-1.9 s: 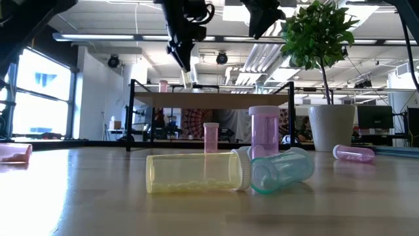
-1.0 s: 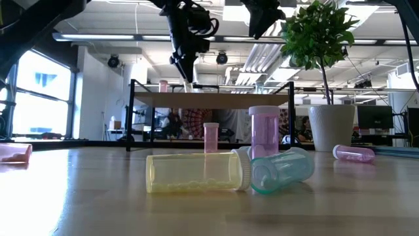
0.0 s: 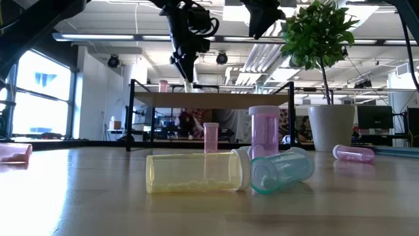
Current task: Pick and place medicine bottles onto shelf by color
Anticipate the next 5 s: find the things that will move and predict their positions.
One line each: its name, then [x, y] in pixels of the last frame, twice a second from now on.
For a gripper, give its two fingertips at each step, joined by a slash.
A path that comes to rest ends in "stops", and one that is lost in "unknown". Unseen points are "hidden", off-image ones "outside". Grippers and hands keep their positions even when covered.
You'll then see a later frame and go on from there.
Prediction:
robot's left gripper: [188, 82]/[190, 82] [189, 82]/[191, 81] [191, 82]/[193, 81] [190, 81]/[193, 81] [190, 79]/[193, 80] [191, 61]/[194, 62] [191, 38]/[195, 33] [177, 38]/[180, 29] [166, 13]/outside [151, 2]/outside outside
robot's right gripper: [250, 38]/[255, 40] [250, 38]/[255, 40] [250, 38]/[255, 40] [250, 38]/[255, 40] [250, 38]/[255, 40] [252, 38]/[257, 40] [249, 27]/[253, 31] [262, 28]/[266, 32] [280, 26]/[284, 35] [286, 9]/[289, 25] outside/[280, 25]

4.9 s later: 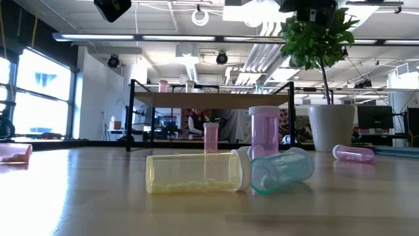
purple pill bottle: [264, 138] [264, 138] [264, 138] [264, 138] [264, 138] [260, 127] [232, 82] [229, 54] [233, 50] [235, 66] [231, 67]
robot's left gripper: outside outside outside outside outside outside outside [151, 4]/outside [159, 28]/[162, 16] [161, 34]/[164, 23] [160, 34]/[164, 23]
robot's right gripper: outside/[283, 14] [287, 23]/[269, 52] [279, 90]/[257, 103] [275, 124]/[256, 130] [268, 124]/[259, 128] [263, 112]/[257, 117] [228, 66]/[229, 73] [228, 37]/[230, 41] [234, 37]/[236, 40] [235, 59]/[237, 61] [228, 63]/[230, 65]

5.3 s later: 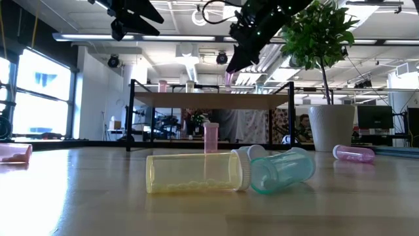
purple pill bottle: [229, 79] [228, 85] [228, 89] stops
robot's left gripper: [160, 34]/[164, 24] [160, 35]/[164, 24] [160, 35]/[164, 24] [159, 36]/[162, 24] [159, 36]/[162, 24] [159, 35]/[162, 23] [159, 35]/[162, 23] [157, 38]/[159, 26] [138, 42]/[140, 27] [56, 33]/[44, 7] outside
robot's right gripper: [227, 73]/[229, 74] [225, 83]/[226, 84] [225, 85]/[226, 86] [225, 85]/[226, 86] [225, 85]/[226, 86] [224, 85]/[227, 86] [224, 84]/[227, 85] [225, 77]/[227, 78] [224, 60]/[226, 62] [222, 52]/[226, 55] [216, 31]/[221, 37]

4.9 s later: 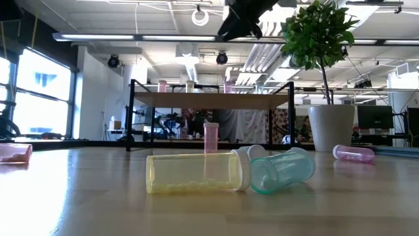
yellow pill bottle: hidden hidden hidden hidden hidden hidden hidden [125, 53] [147, 55] [168, 56] [185, 61]
robot's left gripper: outside outside outside outside outside outside [32, 51]/[14, 41] [139, 48]/[135, 43] [168, 42]/[168, 40] [175, 41]/[176, 40] [185, 59]/[187, 56]
robot's right gripper: [218, 35]/[222, 40] [218, 31]/[222, 37] [219, 31]/[223, 37] [219, 31]/[223, 37] [220, 31]/[224, 38] [220, 31]/[224, 38] [220, 33]/[224, 39] [225, 42]/[231, 47] [230, 49]/[236, 52] stops

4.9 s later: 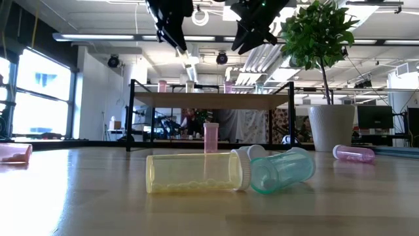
yellow pill bottle: [185, 58] [186, 74] [185, 81] [185, 83] [187, 84] stops
robot's left gripper: [184, 53]/[185, 51] [187, 72]/[189, 70] [182, 76]/[184, 75] [183, 76]/[185, 74] [186, 82]/[188, 81] [187, 84]/[189, 82] [187, 84]/[189, 83] [187, 84]/[190, 83] [190, 83]/[193, 82] [189, 81]/[192, 79] [184, 66]/[187, 64]

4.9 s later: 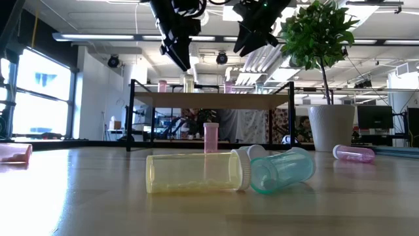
robot's left gripper: [186, 70]/[188, 68] [180, 51]/[183, 47] [185, 51]/[187, 44] [188, 52]/[190, 42] [169, 39]/[168, 25] [169, 4]/outside [168, 5]/outside [165, 9]/outside [164, 12]/outside stops
robot's right gripper: [234, 53]/[239, 57] [240, 52]/[243, 57] [257, 61]/[259, 68] [265, 59]/[268, 69] [263, 53]/[267, 68] [245, 74]/[248, 84] [223, 116]/[231, 120] [213, 134]/[222, 136] [210, 134]/[219, 136] [210, 135]/[218, 137] [208, 141]/[214, 142]

